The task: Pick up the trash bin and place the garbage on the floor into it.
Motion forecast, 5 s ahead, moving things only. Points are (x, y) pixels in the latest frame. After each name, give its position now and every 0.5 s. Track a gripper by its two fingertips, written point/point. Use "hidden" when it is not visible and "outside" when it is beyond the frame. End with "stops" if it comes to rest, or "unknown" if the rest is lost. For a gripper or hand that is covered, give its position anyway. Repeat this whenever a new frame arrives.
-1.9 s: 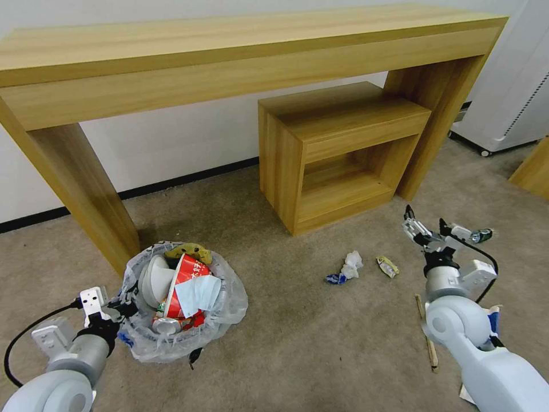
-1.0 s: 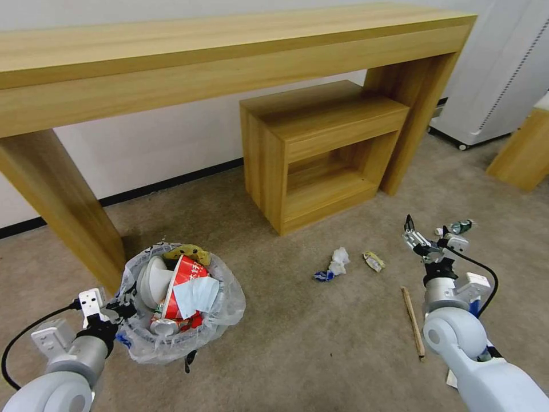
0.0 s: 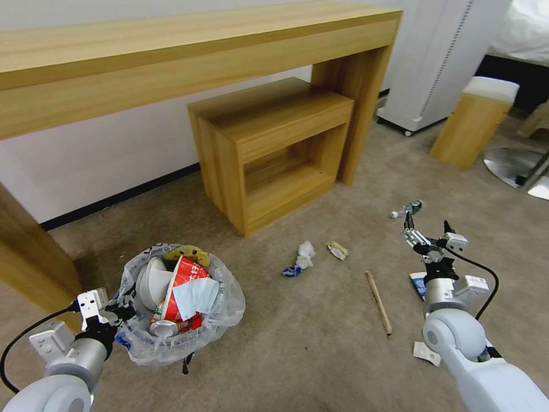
trash bin with plastic liner: (181, 304) (178, 303) (170, 307) (170, 307) (170, 307) (171, 307) (171, 307) (170, 305) stops
wooden stick: (378, 303) (365, 297) (365, 297) (366, 304) (370, 316) (370, 316) (370, 316) (370, 316) (370, 316) (369, 313) (368, 305)
crumpled white and blue wrapper: (301, 260) (287, 259) (287, 259) (287, 264) (287, 274) stops
white paper scrap: (428, 350) (413, 340) (413, 340) (416, 348) (421, 364) stops
robot's left gripper: (135, 286)/(135, 286) (131, 285)/(132, 285) (124, 290)/(125, 290) (124, 290)/(124, 290) (124, 291)/(124, 291) (125, 291)/(126, 291) (124, 291)/(125, 291) (122, 291)/(123, 290) (121, 291)/(121, 291) (120, 287)/(121, 287) (122, 285)/(123, 285)
robot's right gripper: (447, 222)/(409, 214) (445, 222)/(407, 214) (442, 222)/(405, 215) (439, 224)/(402, 216) (437, 222)/(400, 216) (418, 267)/(389, 253) (406, 308)/(374, 296) (392, 313)/(363, 312) (398, 327)/(369, 328) (386, 326)/(366, 328) (379, 329)/(376, 329)

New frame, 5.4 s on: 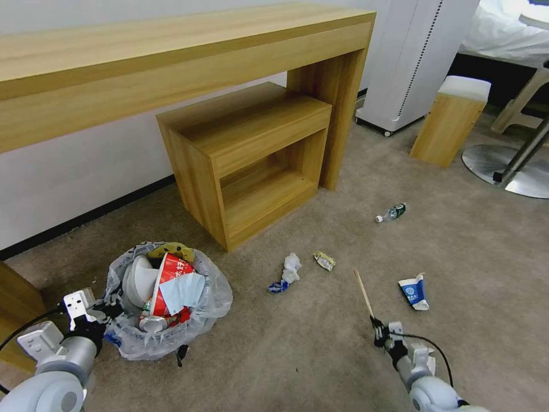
trash bin with plastic liner: (168, 301) (176, 303) (184, 303) (190, 302) (190, 301) (190, 300) (190, 300) (188, 303) (186, 305) stops
wooden stick: (366, 299) (307, 224) (251, 191) (201, 221) (185, 237) (171, 252) (178, 259) (177, 262) (176, 264) stops
robot's left gripper: (122, 286)/(122, 286) (128, 285)/(129, 285) (141, 287)/(141, 287) (144, 283)/(145, 283) (143, 282)/(144, 282) (143, 282)/(144, 282) (144, 282)/(145, 282) (142, 286)/(142, 285) (140, 288)/(140, 288) stops
robot's right gripper: (371, 315)/(371, 315) (320, 239)/(320, 239) (275, 216)/(275, 216) (234, 243)/(234, 244) (216, 261)/(216, 261) (209, 265)/(206, 273) (213, 254)/(203, 283) (218, 243)/(204, 282) (237, 205)/(215, 236) (299, 214)/(273, 228) (337, 245)/(309, 243)

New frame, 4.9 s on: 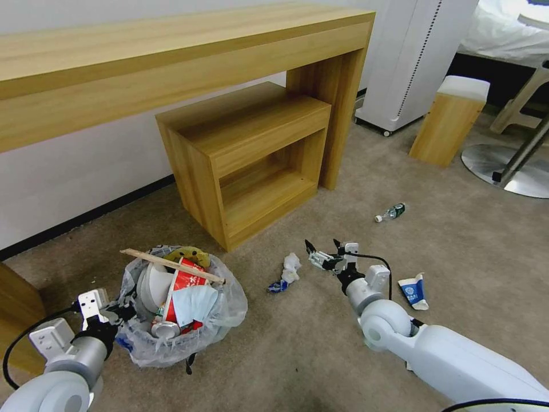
crumpled white and blue wrapper: (287, 274) (287, 274) (287, 274) (287, 274) (287, 274) (287, 274) (287, 274) (289, 275) (283, 227) (236, 208) (220, 232)
robot's right gripper: (335, 240)/(306, 241) (335, 257)/(308, 251) (332, 257)/(306, 251) (322, 271)/(296, 263) (311, 280)/(287, 272) (311, 276)/(289, 270) (301, 276)/(286, 273) (294, 277)/(292, 276) (287, 229)/(287, 229) (245, 212)/(245, 212) (227, 234)/(227, 234)

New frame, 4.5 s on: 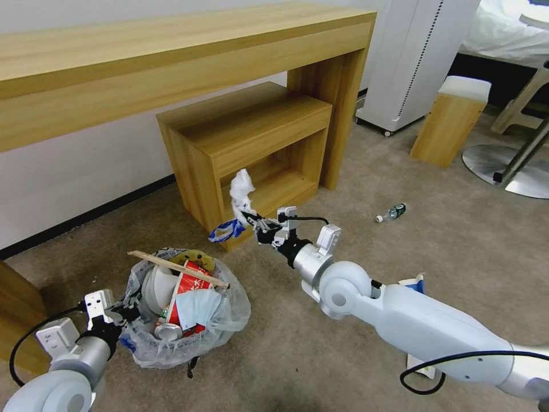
wooden stick: (178, 269) (179, 266) (178, 264) (175, 264) (172, 266) (169, 269) (164, 271) (159, 273) (157, 277) (166, 272) (167, 273)
crumpled white and blue wrapper: (236, 208) (220, 232) (208, 252) (203, 266) (200, 276) (198, 287) (190, 292) (180, 293) (177, 294) (183, 292) (185, 291)
robot's right gripper: (245, 212)/(245, 212) (227, 234)/(227, 234) (218, 255)/(218, 255) (212, 267)/(212, 267) (207, 274)/(207, 274) (205, 289)/(204, 289) (204, 296)/(204, 296) (195, 299)/(195, 299) (188, 305)/(187, 305) (196, 292)/(181, 297) (201, 286)/(165, 296)

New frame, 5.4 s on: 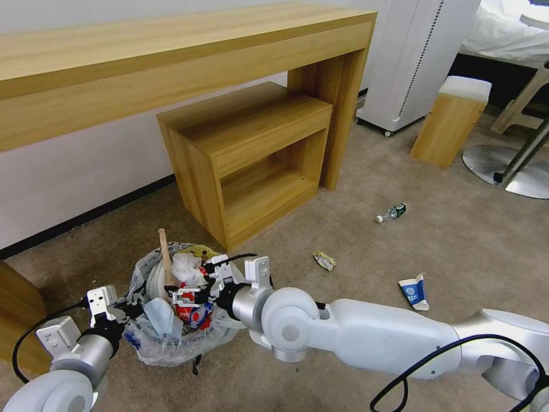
crumpled white and blue wrapper: (189, 288) (187, 290) (187, 293) (186, 295) (186, 297) (187, 298) (185, 297) stops
robot's right gripper: (206, 278)/(168, 287) (212, 287)/(174, 297) (210, 255)/(173, 264) (285, 233)/(254, 229) (338, 215)/(311, 202) (360, 203)/(334, 187) (398, 264)/(370, 243) (440, 320)/(408, 295) (452, 368)/(418, 339) (441, 370)/(408, 344) (448, 379)/(416, 354)

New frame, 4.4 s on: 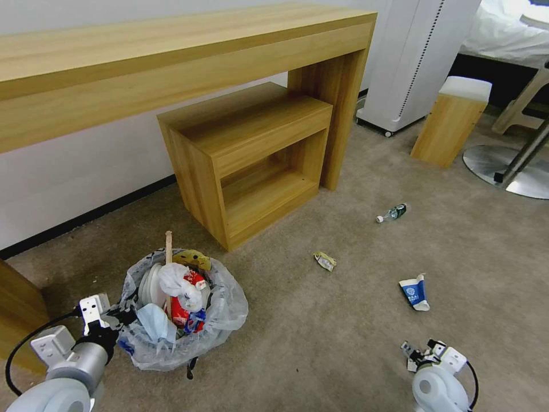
trash bin with plastic liner: (183, 309) (184, 308) (185, 307) (186, 306) (187, 306) (187, 306) (192, 305) (196, 304) stops
wooden stick: (169, 276) (170, 274) (171, 273) (172, 272) (172, 272) (173, 272) (178, 270) (183, 269) (184, 268) (185, 270) (183, 273)
crumpled white and blue wrapper: (183, 295) (184, 294) (185, 293) (186, 292) (187, 292) (188, 293) (192, 291) (197, 290) (198, 289) (199, 291) (197, 294)
white paper scrap: (421, 364) (421, 364) (421, 364) (421, 364) (376, 276) (331, 189) (287, 216) (243, 243) (213, 264) (215, 270) (212, 273)
robot's left gripper: (138, 291)/(138, 291) (137, 289)/(138, 289) (137, 290)/(138, 290) (140, 288)/(141, 288) (139, 288)/(140, 288) (141, 288)/(141, 288) (153, 283)/(153, 283) (153, 283)/(154, 283) (153, 281)/(153, 281) (154, 284)/(154, 283) (153, 286)/(153, 286)
robot's right gripper: (445, 371)/(411, 344) (447, 378)/(414, 353) (437, 370)/(416, 354) (422, 364)/(419, 362) (403, 282)/(403, 282) (341, 192)/(341, 192) (278, 237)/(278, 237) (227, 248)/(227, 248) (217, 264)/(213, 267) (227, 259)/(212, 273) (236, 241)/(215, 259)

